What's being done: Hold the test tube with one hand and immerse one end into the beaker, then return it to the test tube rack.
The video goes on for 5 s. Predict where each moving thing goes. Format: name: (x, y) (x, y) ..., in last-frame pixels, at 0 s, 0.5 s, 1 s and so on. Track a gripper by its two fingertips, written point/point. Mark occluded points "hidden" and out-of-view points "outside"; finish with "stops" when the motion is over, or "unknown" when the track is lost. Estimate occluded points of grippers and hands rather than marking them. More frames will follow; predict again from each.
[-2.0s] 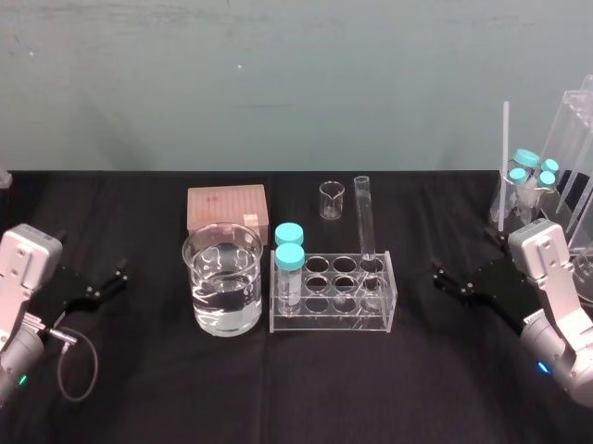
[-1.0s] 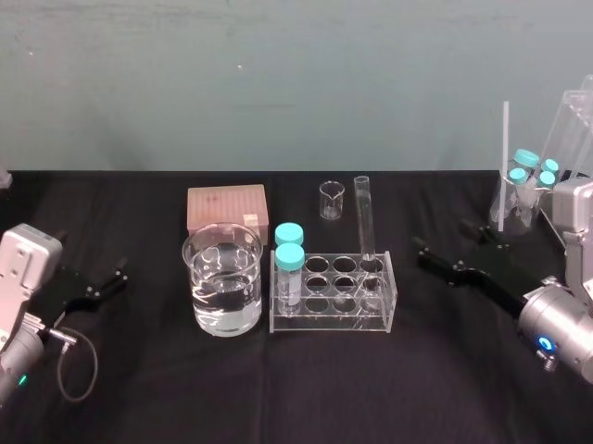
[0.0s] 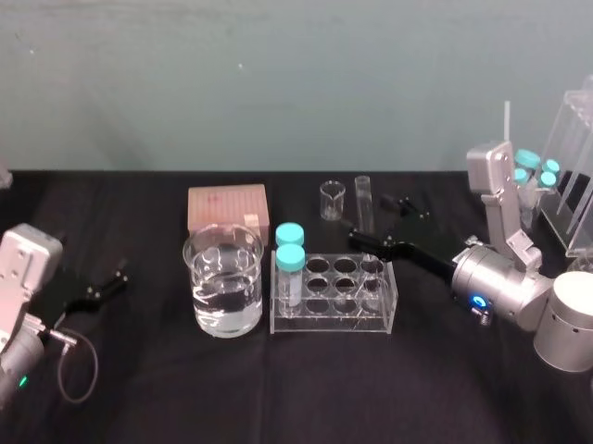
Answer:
glass test tube: (367, 235) (367, 235) (367, 235) (367, 235) (368, 232) (370, 226) (379, 204) (394, 167) (410, 131) stops
robot's right gripper: (339, 221)/(378, 198) (333, 217)/(370, 194) (335, 216)/(369, 195) (343, 211)/(362, 199) (350, 208)/(359, 203) (350, 202)/(359, 196) (363, 183)/(373, 178) (380, 127)/(390, 122) (402, 90)/(412, 85) (400, 95)/(411, 90) (396, 99)/(407, 94)

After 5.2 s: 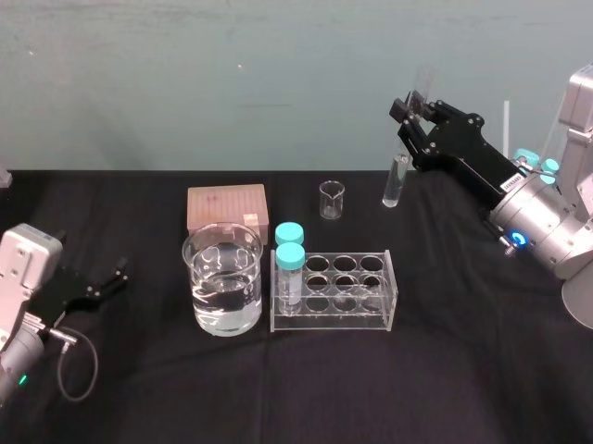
glass test tube: (408, 137) (405, 138) (355, 150) (294, 165) (232, 179) (230, 193) (228, 206) (226, 219) (225, 223) (224, 227) (222, 231)
robot's right gripper: (394, 101)/(404, 96) (392, 103)/(402, 97) (369, 98)/(380, 92) (263, 104)/(272, 95) (208, 148)/(216, 138) (195, 177)/(203, 168) (194, 188)/(202, 178) (201, 192)/(208, 182) (199, 196)/(207, 187) (198, 201)/(206, 192) (197, 203)/(205, 194)

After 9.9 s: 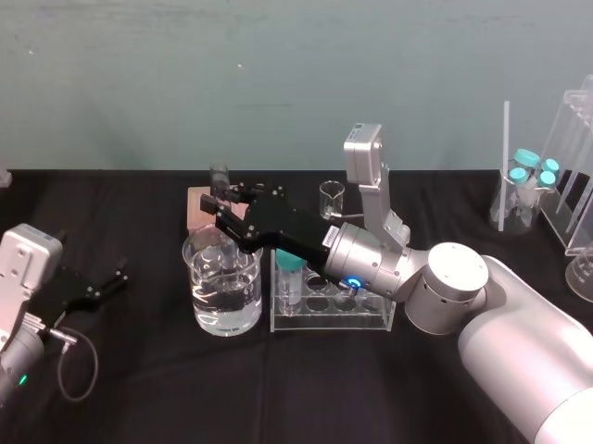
glass test tube: (225, 228) (224, 228) (224, 229) (224, 225) (229, 196) (269, 132) (364, 120) (384, 165) (394, 196) (387, 206) (382, 215)
robot's right gripper: (200, 197)/(208, 188) (199, 199)/(206, 190) (198, 201)/(206, 192) (199, 199)/(207, 190) (199, 169)/(207, 159) (240, 89)/(249, 78) (356, 86)/(367, 78) (381, 140)/(392, 134) (381, 165)/(391, 160) (368, 173)/(378, 168) (368, 184)/(378, 178)

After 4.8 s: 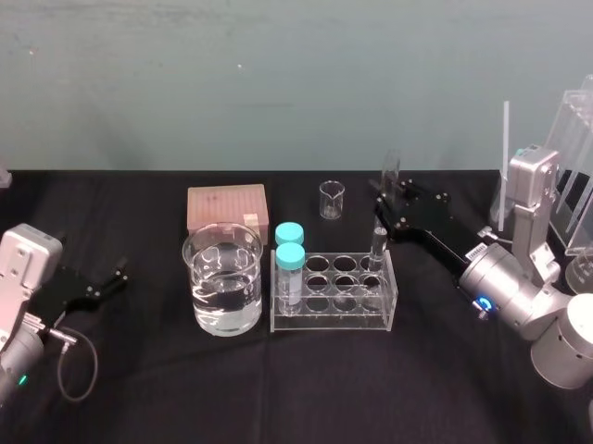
glass test tube: (384, 212) (380, 220) (378, 230) (374, 236) stops
robot's right gripper: (368, 180)/(378, 175) (366, 187)/(376, 182) (364, 200)/(373, 194) (358, 207)/(367, 202) (355, 208)/(365, 203) (349, 209)/(369, 198) (351, 194)/(391, 173) (435, 165)/(487, 151) (429, 235)/(478, 224) stops

